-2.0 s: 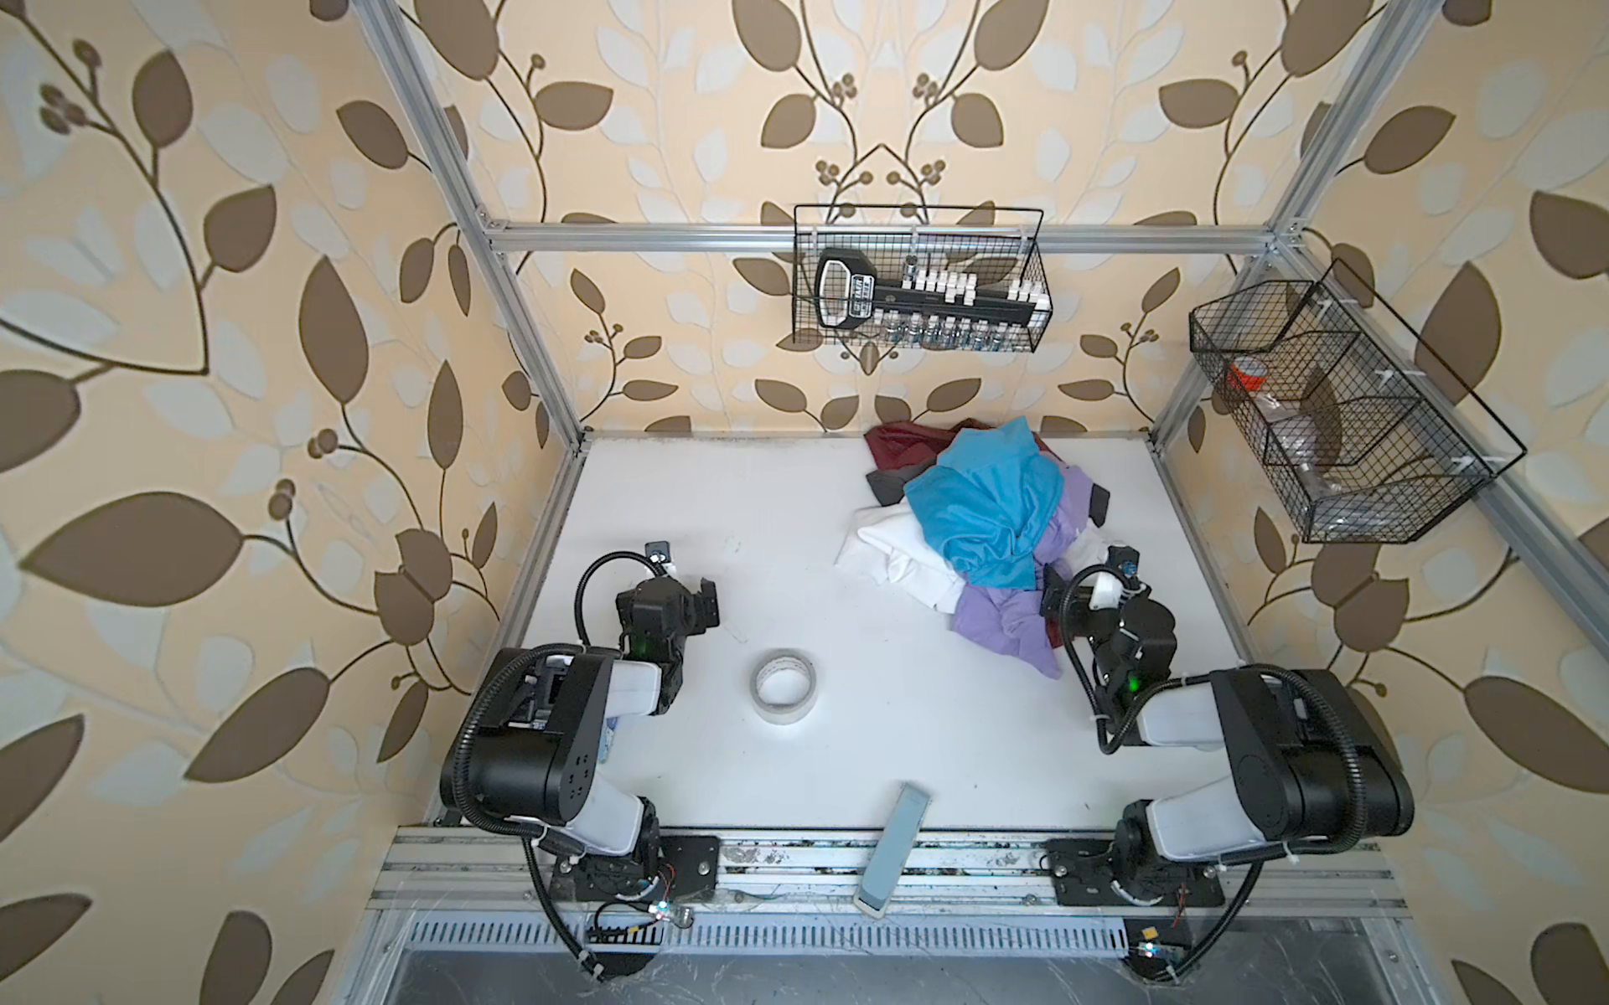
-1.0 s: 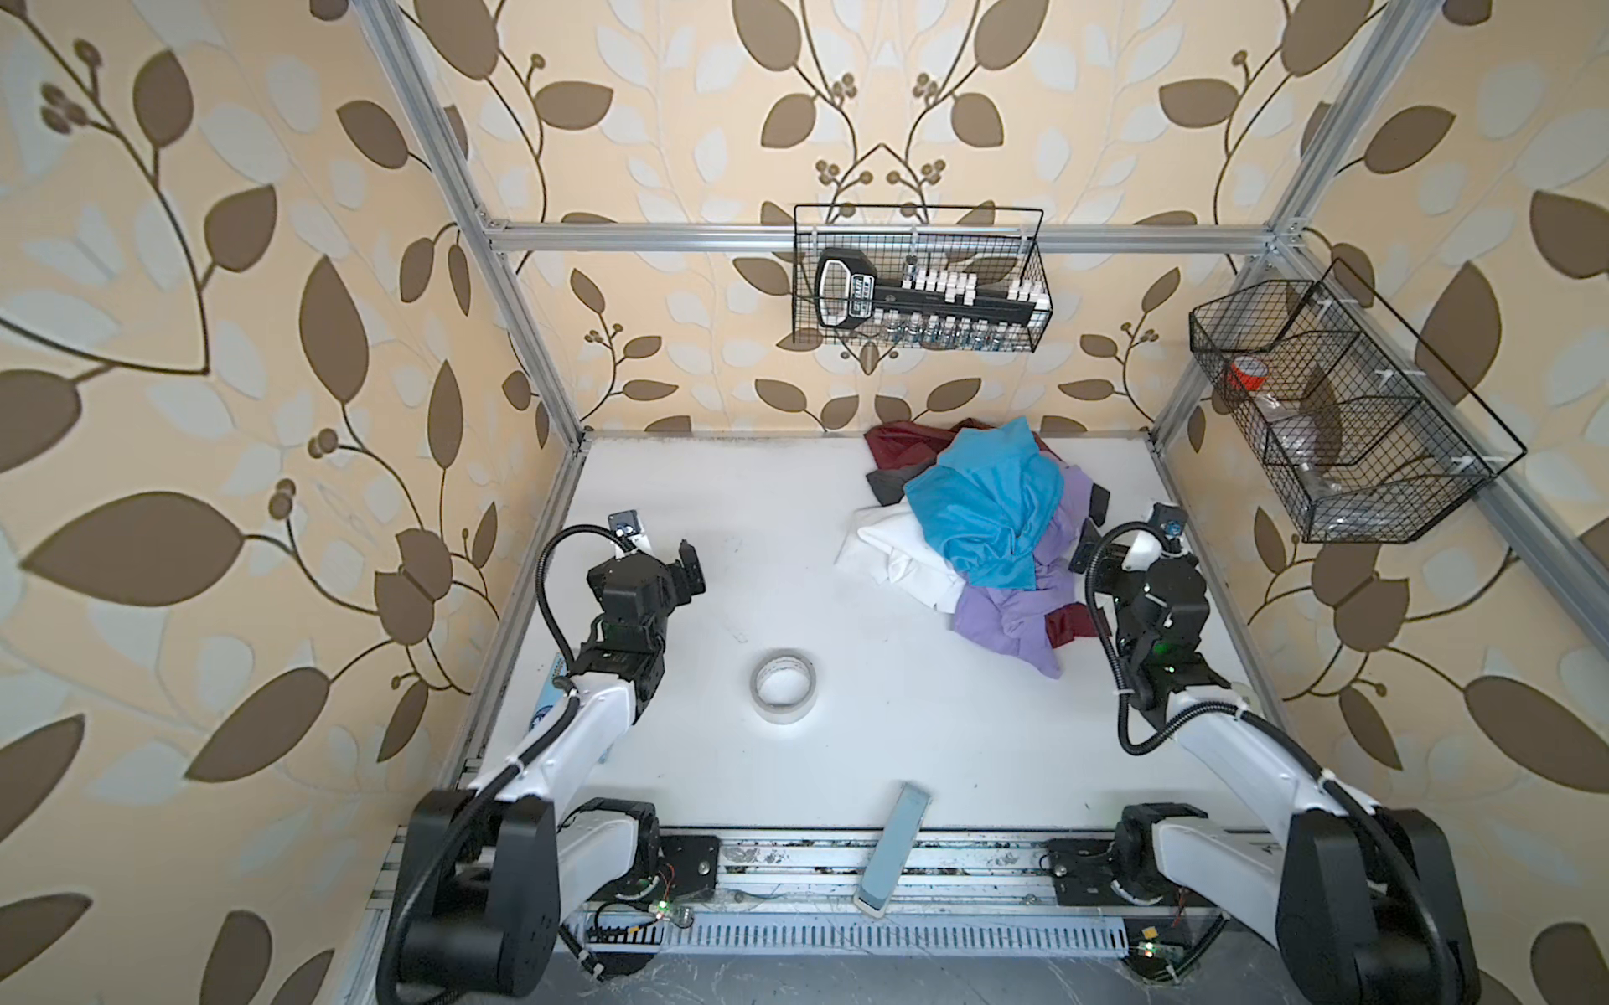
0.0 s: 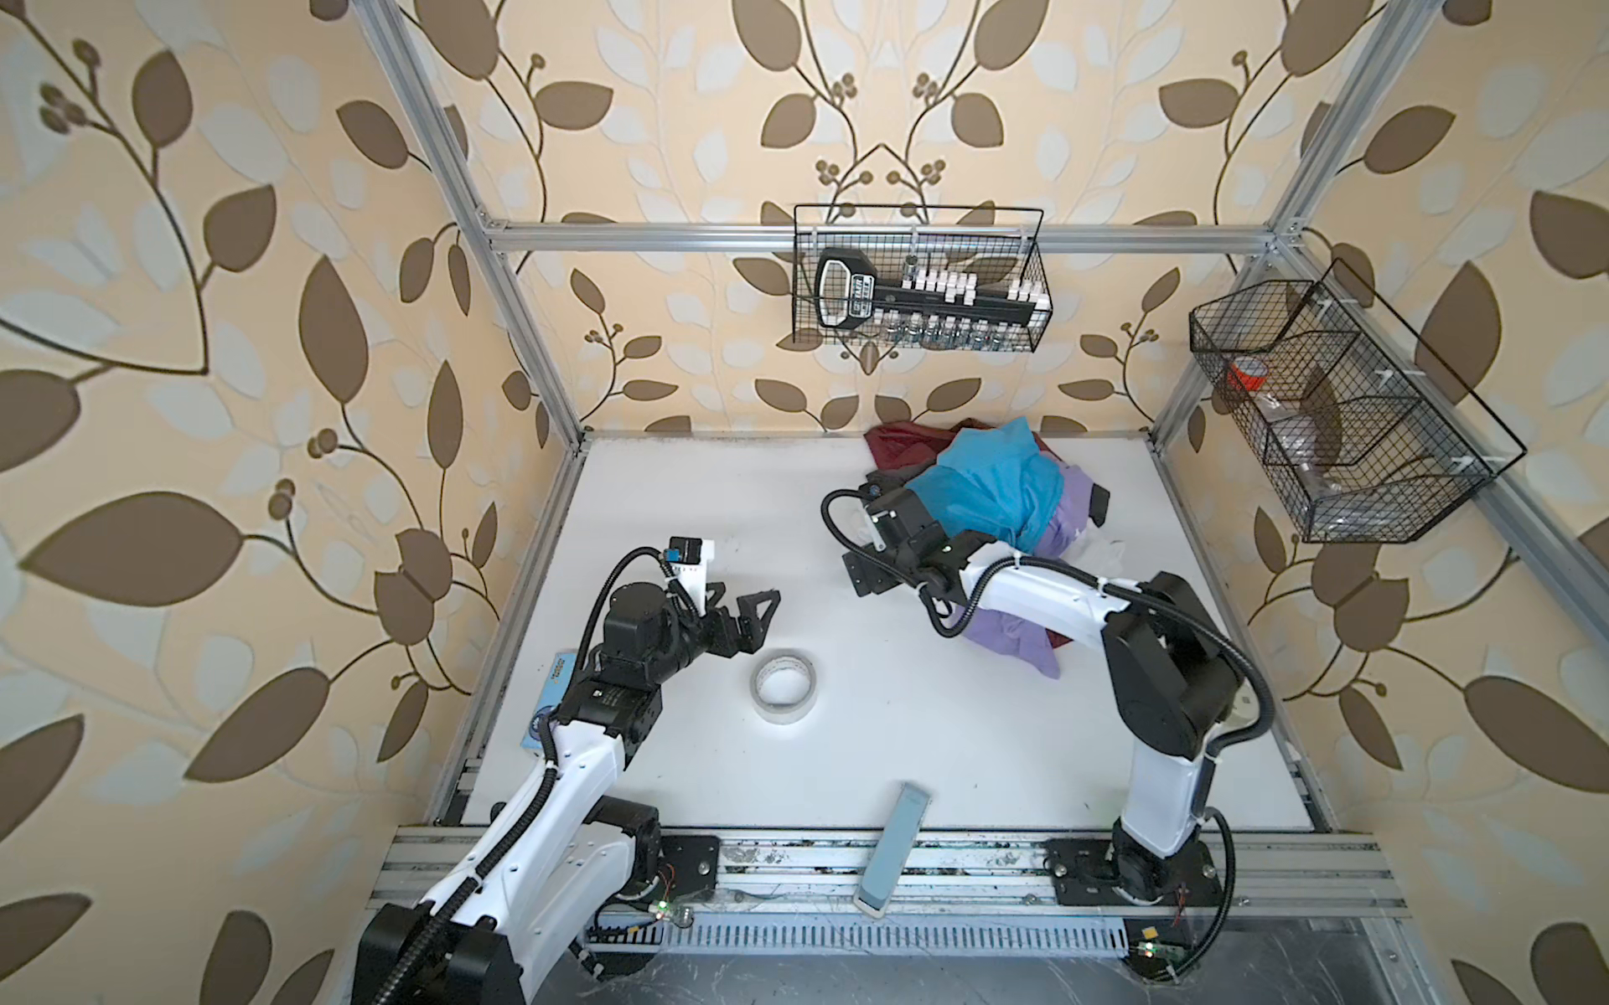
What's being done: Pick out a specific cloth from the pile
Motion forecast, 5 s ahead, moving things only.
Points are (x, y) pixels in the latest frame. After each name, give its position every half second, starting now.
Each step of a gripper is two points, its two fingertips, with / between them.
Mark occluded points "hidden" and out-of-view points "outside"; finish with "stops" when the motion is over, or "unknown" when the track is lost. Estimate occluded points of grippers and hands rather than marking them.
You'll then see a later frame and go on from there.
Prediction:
white cloth: (935, 550) (936, 551) (938, 553) (942, 555) (960, 531) (993, 518) (986, 539) (990, 545) (991, 545) (992, 544) (1002, 533)
teal cloth: (988, 502) (988, 502) (989, 501) (993, 498) (1033, 510) (1067, 434) (1153, 483) stops
purple cloth: (1021, 578) (1021, 578) (1021, 578) (1022, 578) (1023, 570) (1076, 512) (1119, 508) stops
right gripper: (847, 570)/(885, 553) (844, 562)/(881, 540) (859, 557)/(890, 539) (877, 550)/(898, 538) (962, 455)/(973, 451) (1094, 381)/(1104, 378) (989, 475)/(1006, 468) (969, 513)/(1010, 503) (979, 525)/(1021, 515) (997, 529)/(1029, 520) (1041, 499)/(1053, 493)

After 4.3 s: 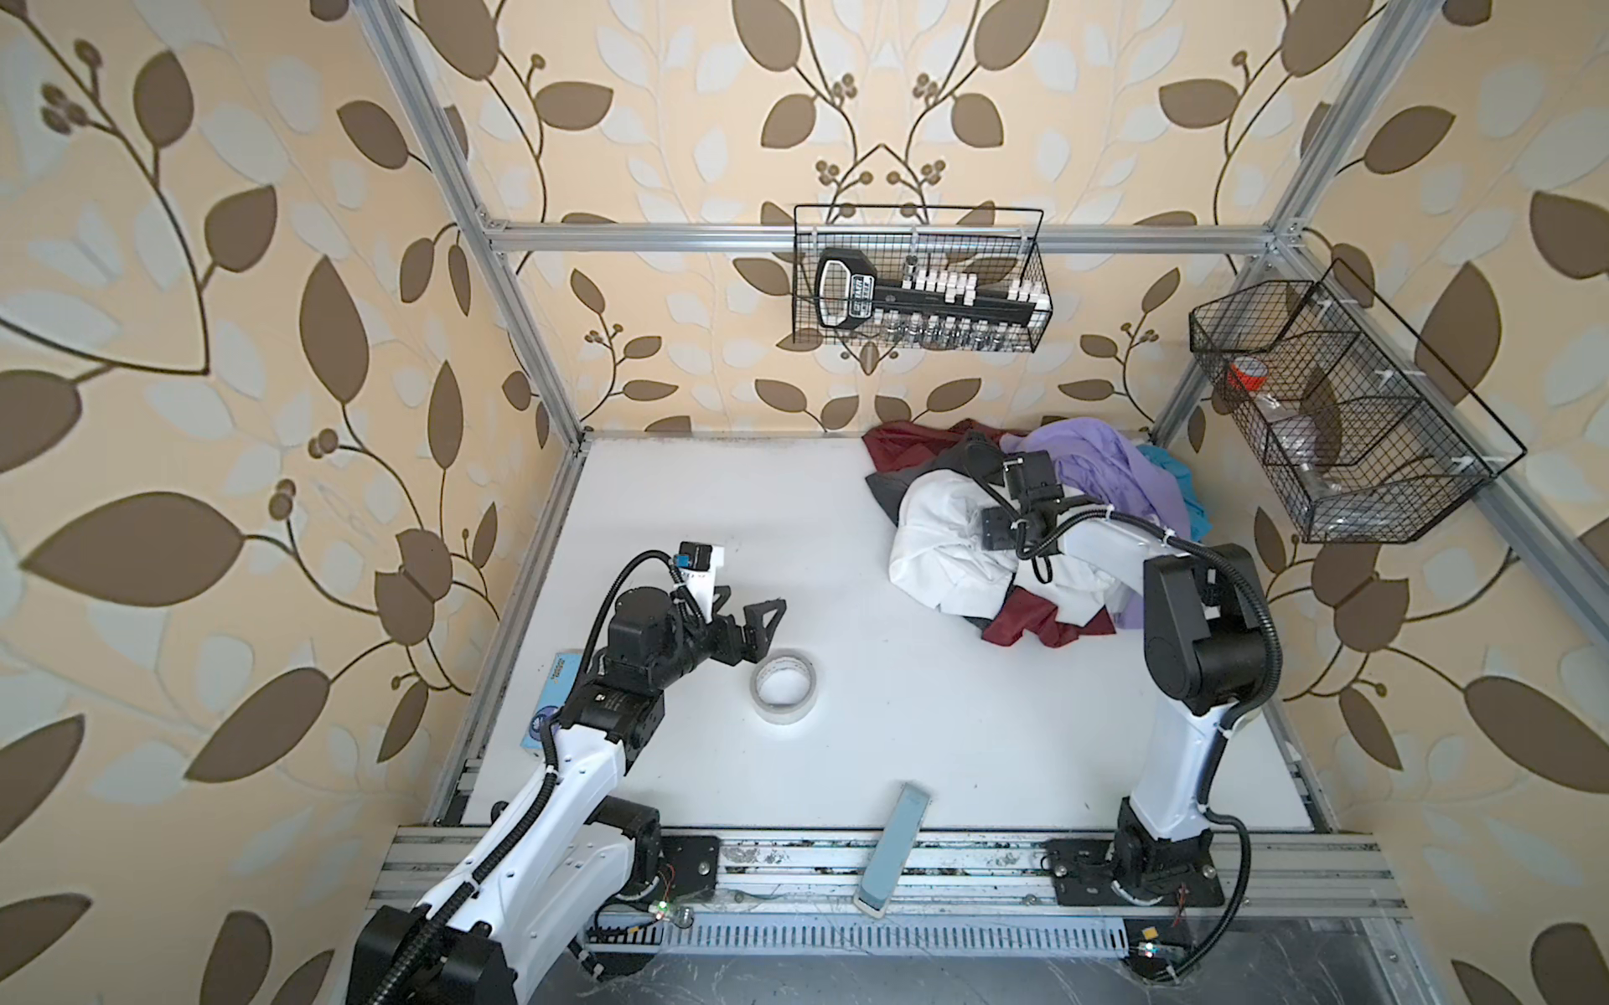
white cloth: (991, 545) (995, 541) (1024, 507) (1079, 408) (976, 314) (810, 422) (796, 447) (811, 426) (794, 489) (788, 548) (791, 555)
right gripper: (986, 535)/(1026, 525) (1021, 515)/(1037, 510) (1091, 452)/(1101, 444) (1151, 304)/(1166, 297) (1065, 186)/(1086, 174) (842, 279)/(857, 267) (817, 285)/(832, 273) (838, 271)/(853, 260) (811, 401)/(824, 393) (798, 511)/(811, 502) (804, 576)/(814, 566)

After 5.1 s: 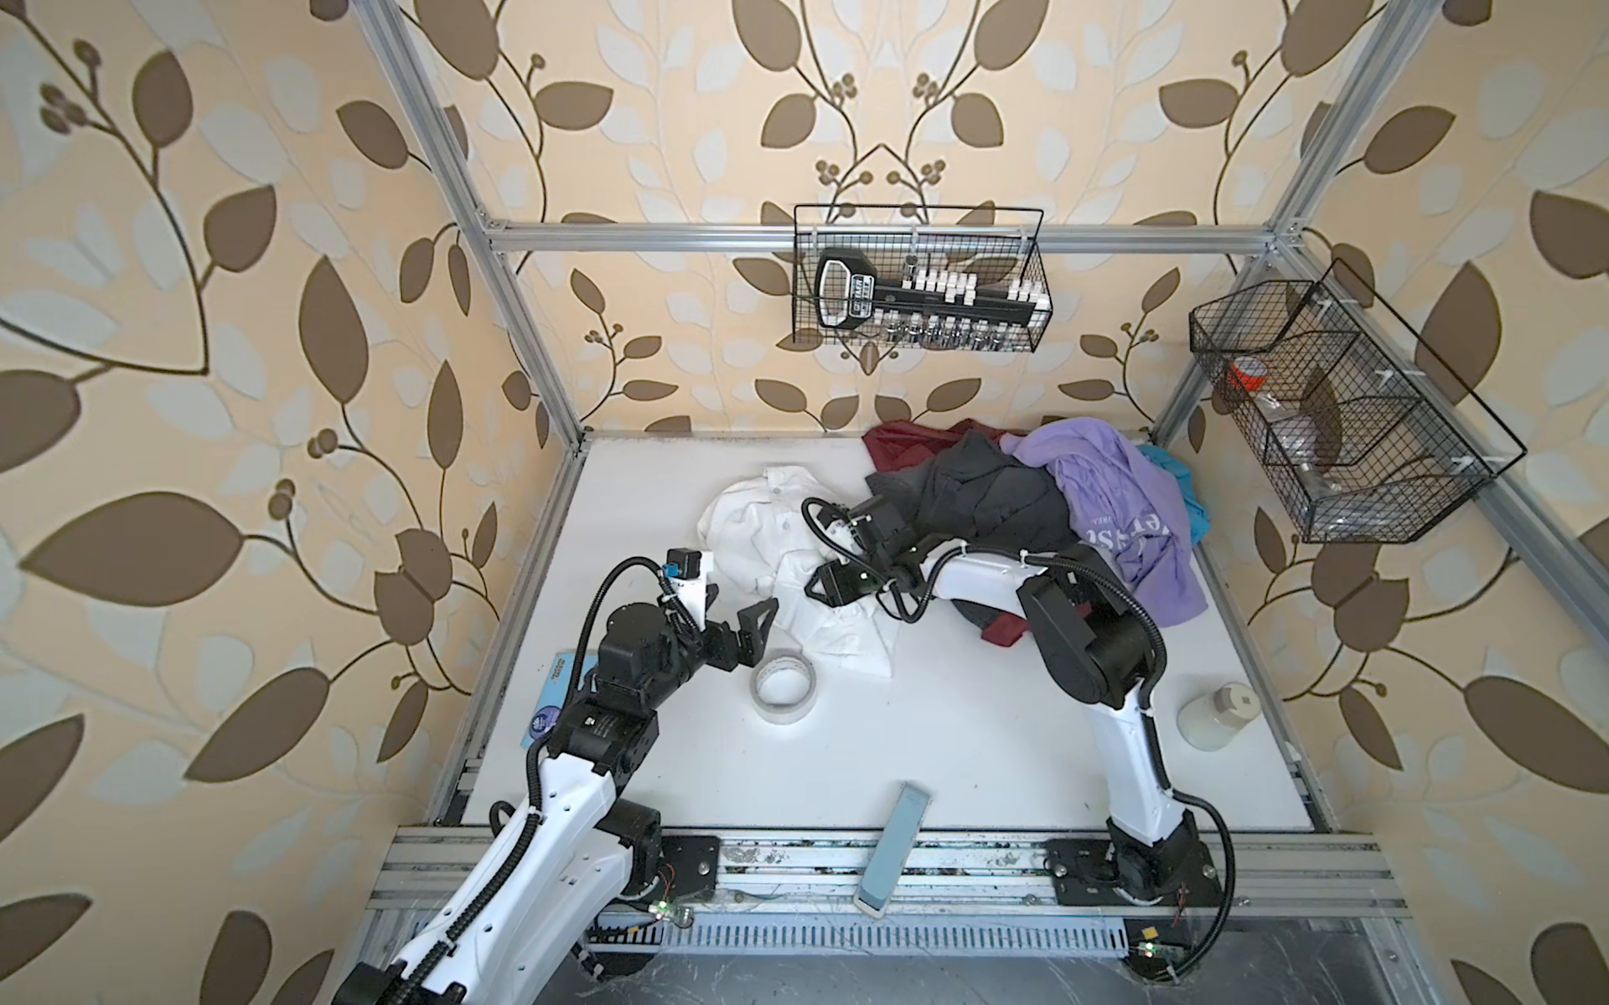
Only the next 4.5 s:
white cloth: (792, 555) (743, 527) (698, 518) (691, 520) (699, 524) stops
left gripper: (716, 585)/(777, 598) (716, 585)/(777, 598) (715, 585)/(777, 598) (712, 583)/(775, 598) (701, 579)/(766, 592) (649, 582)/(732, 582) (634, 585)/(716, 580) (628, 585)/(709, 580) stops
right gripper: (804, 590)/(814, 580) (754, 560)/(764, 550) (713, 570)/(716, 552) (704, 573)/(707, 549) (796, 525)/(817, 504) (1011, 532)/(1082, 533) (1060, 551)/(1134, 557) (1061, 561)/(1134, 566) (1053, 565)/(1127, 570) (1048, 568)/(1124, 573)

